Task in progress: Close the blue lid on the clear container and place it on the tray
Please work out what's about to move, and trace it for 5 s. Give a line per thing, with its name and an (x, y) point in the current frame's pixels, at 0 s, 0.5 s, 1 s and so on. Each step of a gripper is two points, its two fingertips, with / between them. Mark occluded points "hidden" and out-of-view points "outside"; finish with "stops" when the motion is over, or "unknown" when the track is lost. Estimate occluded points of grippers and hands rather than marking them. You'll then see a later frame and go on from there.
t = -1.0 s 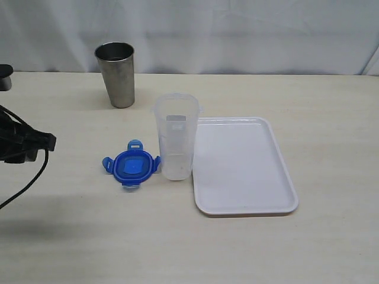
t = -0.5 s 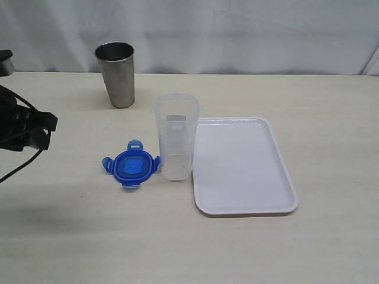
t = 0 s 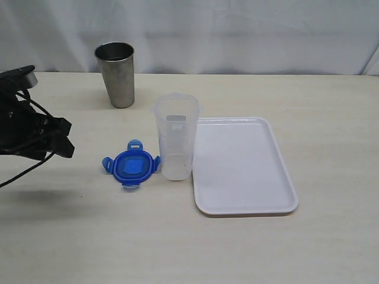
blue lid: (132, 166) (132, 166) (132, 166) (132, 166) (132, 166) (132, 166) (131, 166) (125, 162) (108, 128) (90, 93) (110, 49)
robot's left gripper: (47, 150)/(73, 149) (71, 149)/(95, 145) (93, 160)/(117, 159) (96, 163)/(119, 159) (102, 164)/(117, 162) (107, 166)/(122, 163) (106, 166)/(119, 164) (107, 158)/(108, 158) (97, 128)/(99, 128) (71, 76)/(73, 77) (85, 25)/(87, 27)

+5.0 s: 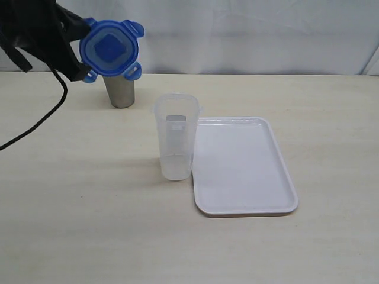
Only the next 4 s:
blue lid: (110, 49) (101, 0) (131, 16) (155, 22) (172, 40) (180, 56) (183, 65) (183, 68) (183, 70)
robot's left gripper: (85, 25)/(87, 27) outside outside outside (160, 14)/(161, 16) (177, 40)/(177, 42) (177, 46)/(177, 49) (176, 18)/(176, 21) (174, 49)/(174, 52)

